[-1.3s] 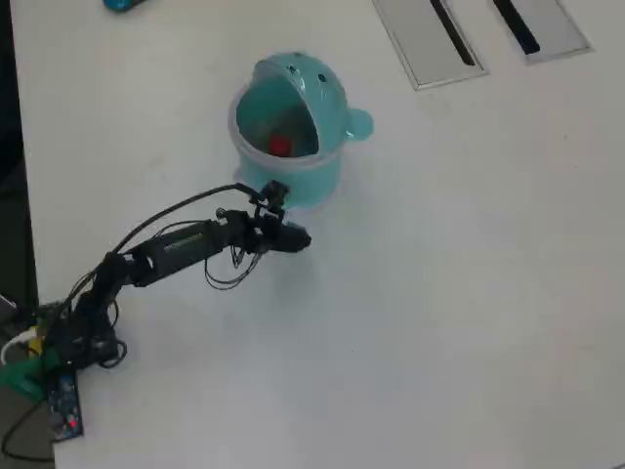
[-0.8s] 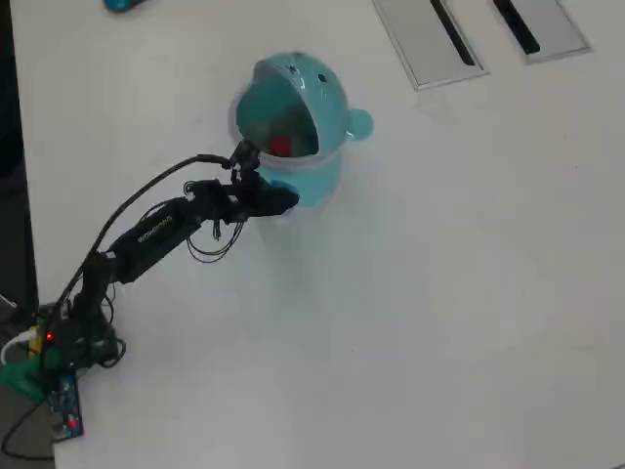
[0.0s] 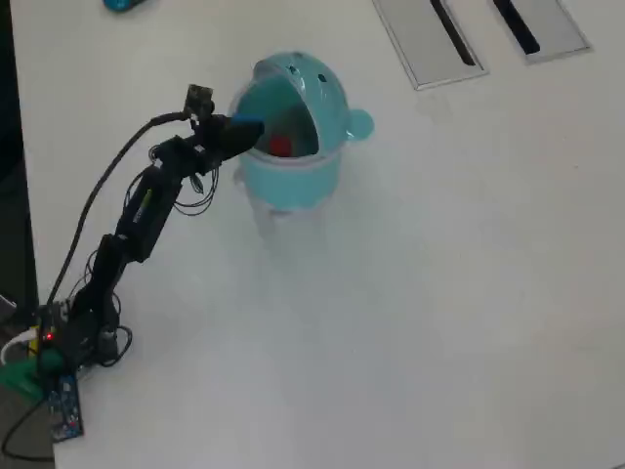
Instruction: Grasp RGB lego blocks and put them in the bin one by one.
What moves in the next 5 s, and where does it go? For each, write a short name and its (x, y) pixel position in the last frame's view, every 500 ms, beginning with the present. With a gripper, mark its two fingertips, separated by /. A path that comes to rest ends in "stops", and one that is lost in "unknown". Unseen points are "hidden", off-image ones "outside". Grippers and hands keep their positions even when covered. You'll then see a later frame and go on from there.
blue lego block: (247, 124) (261, 114) hidden (308, 156) stops
gripper: (244, 114)/(257, 117) (259, 101)/(271, 105) (272, 110)/(289, 117) (271, 136)/(288, 145) (262, 150)/(280, 162) (237, 164)/(254, 178) (225, 159)/(242, 177) (214, 155)/(229, 181) (224, 181)/(234, 210) (227, 213)/(230, 239) (224, 246)/(226, 268)

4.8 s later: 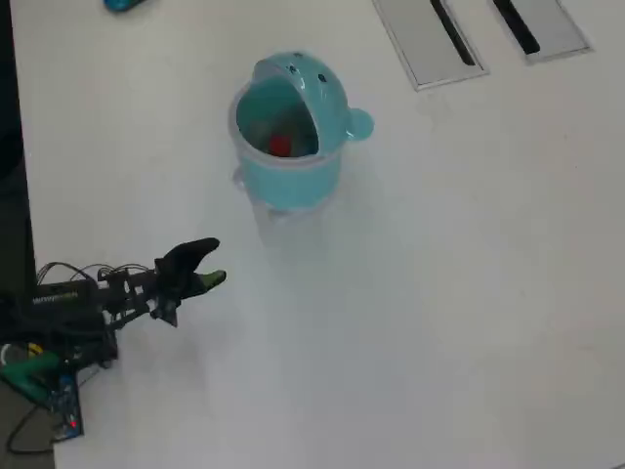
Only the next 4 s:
gripper: (224, 241)/(226, 264) (224, 257)/(224, 277) (218, 274)/(214, 292) (207, 290)/(198, 306) (204, 295)/(194, 310) (202, 298)/(190, 313) stops

